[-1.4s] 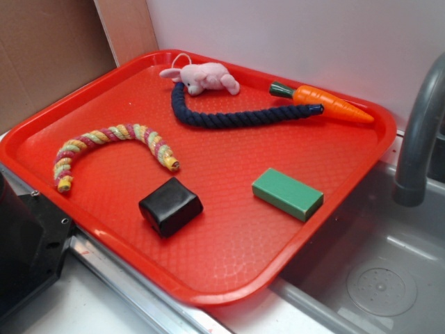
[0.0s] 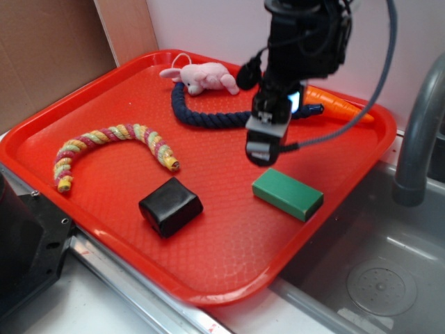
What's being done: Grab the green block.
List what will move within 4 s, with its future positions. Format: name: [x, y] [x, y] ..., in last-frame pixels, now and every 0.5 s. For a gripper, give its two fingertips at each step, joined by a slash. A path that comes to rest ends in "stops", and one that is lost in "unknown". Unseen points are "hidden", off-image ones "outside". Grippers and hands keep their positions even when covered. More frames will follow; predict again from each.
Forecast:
green block: [288, 194] [288, 194] [288, 194] [291, 188] [293, 183] [290, 181] [195, 141] [93, 56] [73, 20]
robot's right gripper: [289, 118]/[273, 157] [293, 156]/[250, 197] [294, 156]/[251, 197] [302, 178]/[260, 218] [324, 187]/[283, 222] [324, 189]/[293, 217] [218, 148]/[201, 166] [99, 70]/[95, 82] [92, 29]/[108, 34]

